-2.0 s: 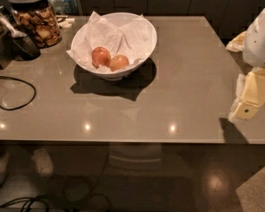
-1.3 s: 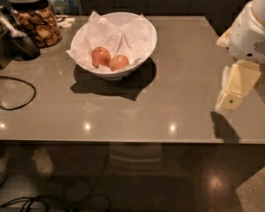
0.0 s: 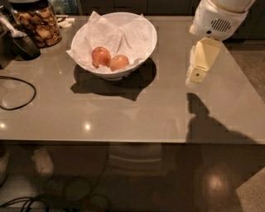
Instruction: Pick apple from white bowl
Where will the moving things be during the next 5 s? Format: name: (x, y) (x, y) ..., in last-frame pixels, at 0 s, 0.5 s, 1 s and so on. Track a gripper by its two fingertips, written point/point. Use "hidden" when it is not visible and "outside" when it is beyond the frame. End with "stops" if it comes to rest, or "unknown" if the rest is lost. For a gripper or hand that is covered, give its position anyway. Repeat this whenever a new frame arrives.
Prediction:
robot gripper: (190, 85)/(193, 63) (177, 76)/(179, 55) (171, 72)/(174, 52) (159, 63)/(163, 44) (146, 54)/(151, 35) (135, 48)/(140, 29) (122, 43)/(127, 26) (119, 49)/(123, 32) (120, 55)/(124, 38) (120, 59)/(123, 42) (120, 61)/(123, 45)

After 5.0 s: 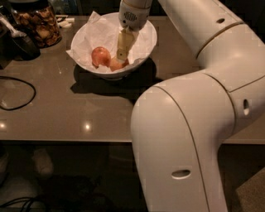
robot gripper: (120, 61)/(123, 45) (119, 63)/(122, 46) (118, 64)/(121, 48) (118, 66)/(121, 50) (118, 67)/(121, 51) (118, 68)/(121, 53) (118, 69)/(120, 54) (117, 70)/(120, 55) (118, 71)/(120, 56) stops

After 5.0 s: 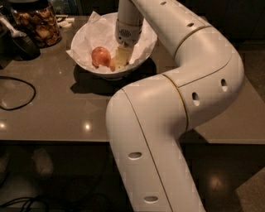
orange-red apple: (119, 64) (119, 63) (119, 62) (119, 60) (118, 58) (117, 53) (116, 48) (112, 45) (109, 42) (107, 39) (107, 34)
robot gripper: (118, 70)/(121, 58) (118, 69)/(121, 57) (118, 69)/(120, 56) (117, 67)/(120, 54) (117, 65)/(120, 52) (117, 60)/(119, 47) (116, 55)/(118, 42) (113, 53)/(115, 39) (110, 50)/(113, 36) (108, 47)/(111, 33) (107, 42)/(111, 29)

